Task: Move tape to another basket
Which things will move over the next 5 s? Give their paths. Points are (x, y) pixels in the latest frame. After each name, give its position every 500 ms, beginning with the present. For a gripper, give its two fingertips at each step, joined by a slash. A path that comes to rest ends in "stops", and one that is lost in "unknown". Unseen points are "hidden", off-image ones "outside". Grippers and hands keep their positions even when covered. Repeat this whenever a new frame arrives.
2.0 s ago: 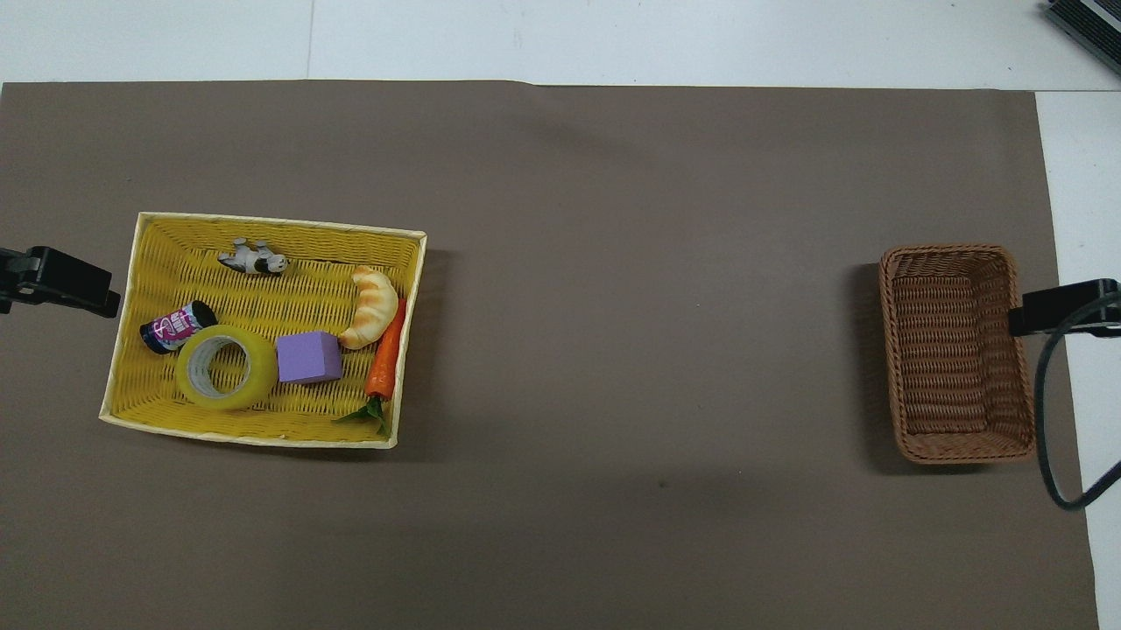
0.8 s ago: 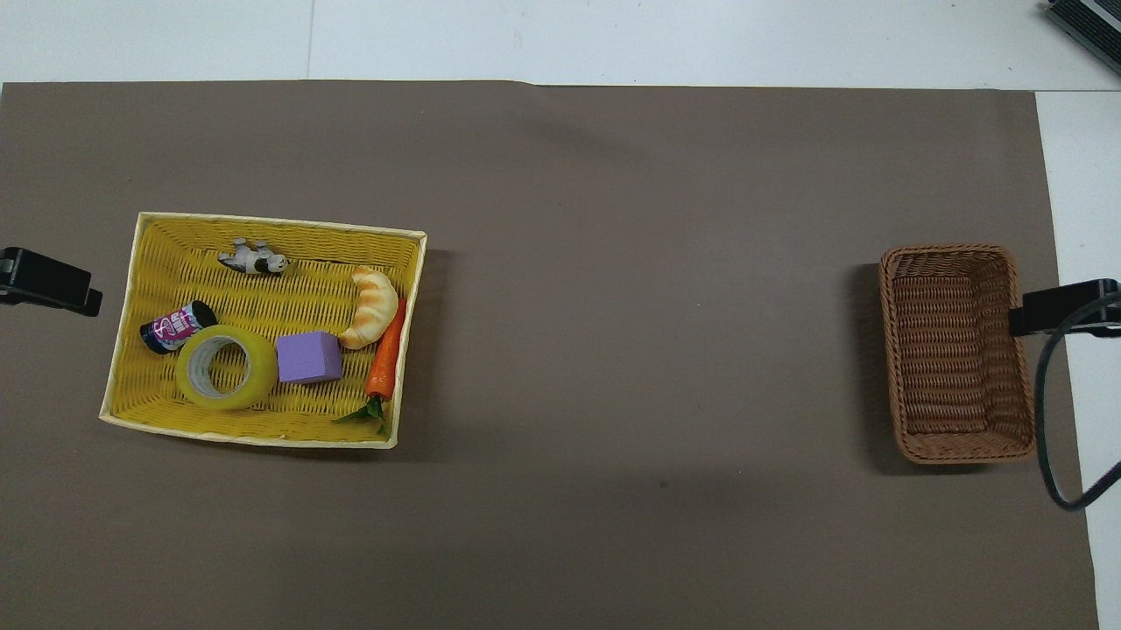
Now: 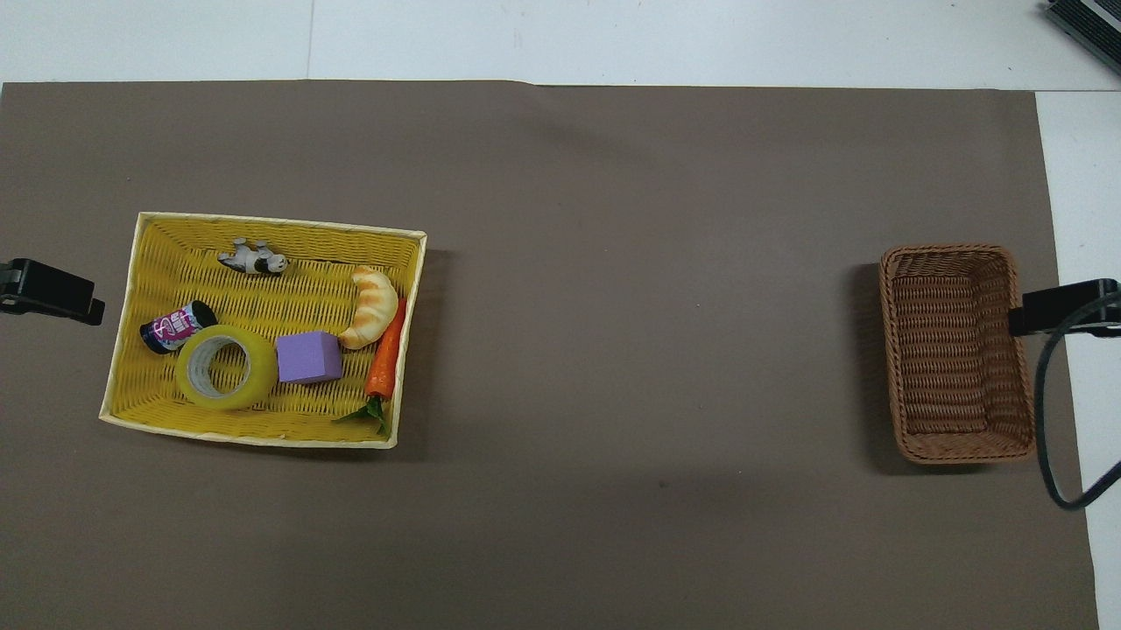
yellow tape roll: (226, 367) (226, 367) (226, 367) (226, 367) (226, 367) (228, 376) (217, 359) (253, 339) (361, 335) (475, 347) (629, 377)
robot's left gripper: (95, 310)/outside (128, 329)/(45, 334) (168, 364)/(94, 371) (210, 381)/(144, 395) (219, 386)/(168, 398) (205, 382)/(189, 385) (176, 350)/(158, 353) (221, 335)/(203, 338) (340, 334)/(323, 338) (483, 367)/(465, 372) (612, 388)/(594, 393)
robot's right gripper: outside/(1022, 325) outside/(1022, 325) outside/(1022, 325) outside/(1022, 325) outside/(1022, 325) outside/(1022, 325) outside/(1022, 325) outside/(1022, 325) (1109, 324)/(1006, 339) (1085, 344)/(989, 363) (966, 360)/(893, 374)

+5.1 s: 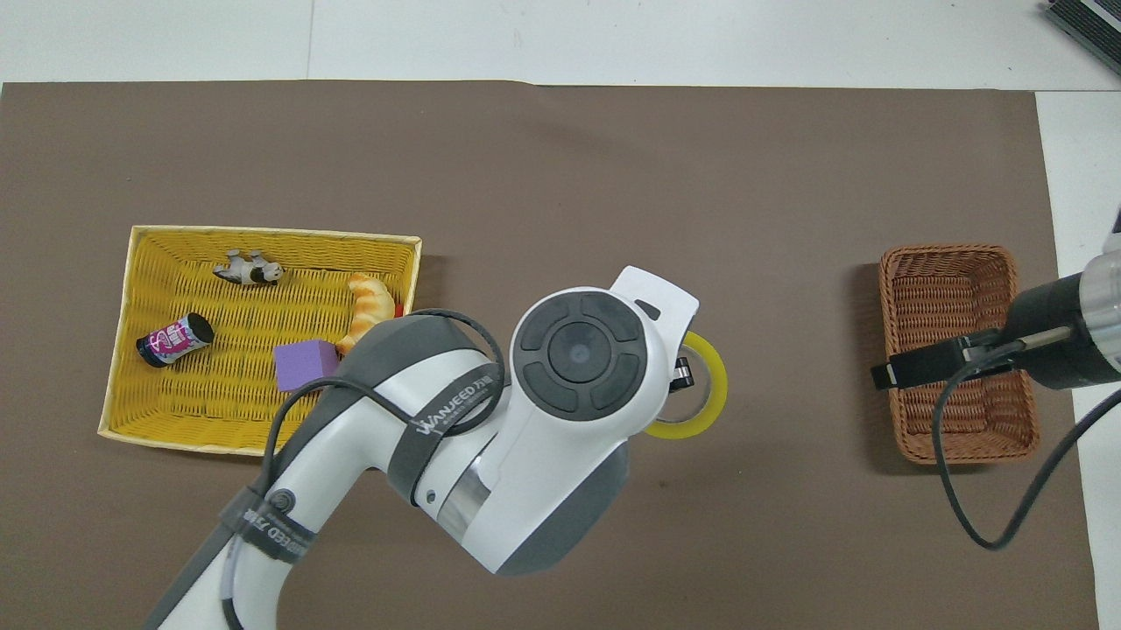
yellow tape roll: (674, 385) (756, 409) (790, 405) (817, 400) (823, 393) (830, 388) (843, 394) (847, 393) (852, 393) stops
robot's left gripper: (633, 390)/(615, 395) (712, 412)/(693, 418) (748, 408)/(730, 415) (778, 405)/(759, 412) (785, 398)/(766, 405) (796, 399)/(778, 407) (807, 403)/(787, 412) (851, 387)/(776, 419) stops
robot's right gripper: (950, 366)/(880, 379) (897, 388)/(836, 395) (900, 390)/(846, 403) (892, 398)/(845, 417) (901, 400)/(861, 414) (891, 390)/(851, 404) (857, 395)/(843, 400) (863, 391)/(858, 392) stops

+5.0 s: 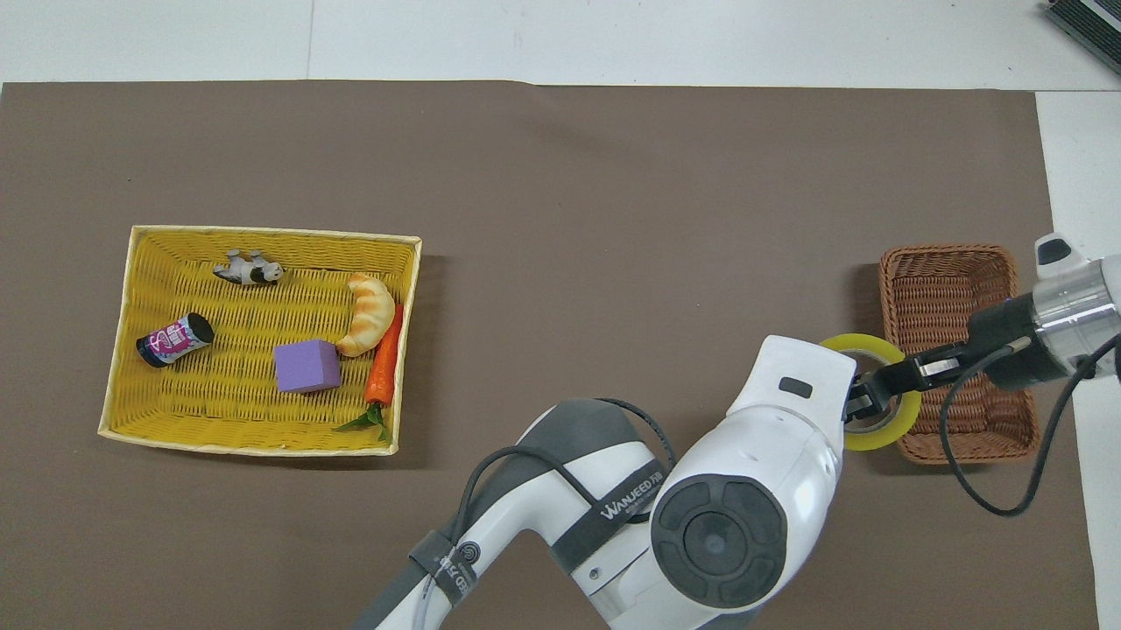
yellow tape roll: (860, 392) (853, 392) (874, 382) (931, 352) (965, 340) (967, 346) (964, 349) (975, 347) stops
robot's left gripper: (852, 386)/(772, 420) (716, 370)/(636, 402) (691, 397)/(610, 424) (525, 331)/(449, 354) (358, 291)/(282, 307) (219, 289)/(134, 293) (148, 300)/(48, 296) (143, 302)/(43, 298) (108, 306)/outside stops
robot's right gripper: (859, 391)/(859, 391) (856, 392)/(856, 392) (866, 383)/(866, 383) (956, 343)/(956, 343) (976, 343)/(976, 343) (974, 352)/(974, 352) (980, 353)/(958, 354) (1022, 317)/(971, 321) (1019, 281)/(957, 290) (972, 290)/(894, 294) (1097, 305)/(999, 299)

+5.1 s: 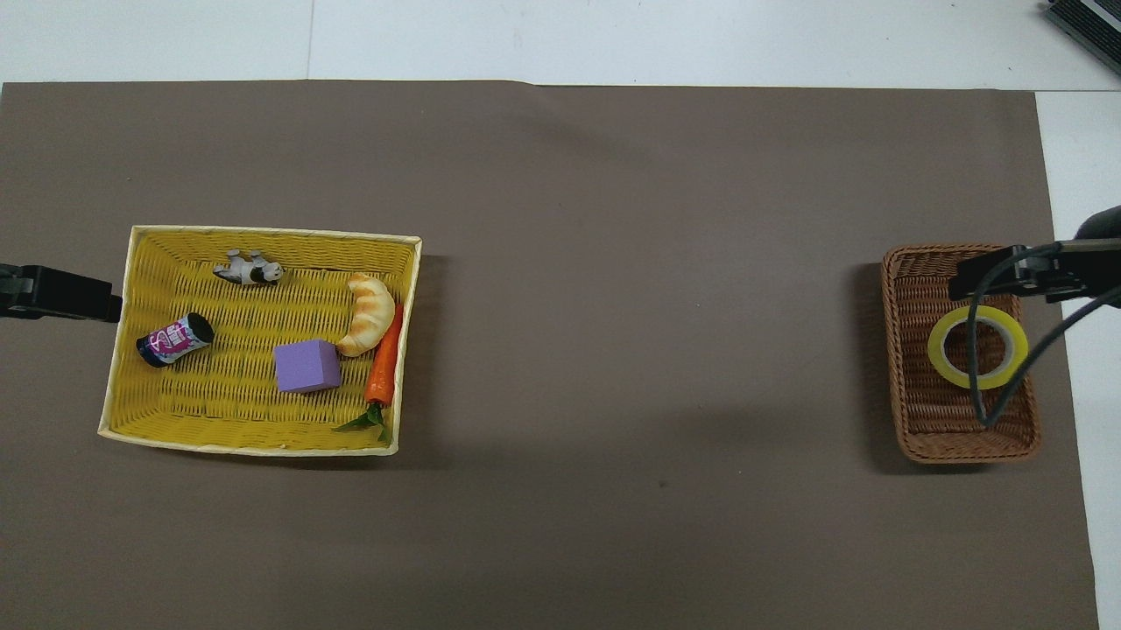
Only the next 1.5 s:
robot's right gripper: outside/(1020, 305) outside/(1060, 324) outside/(1062, 326) outside/(1053, 338)

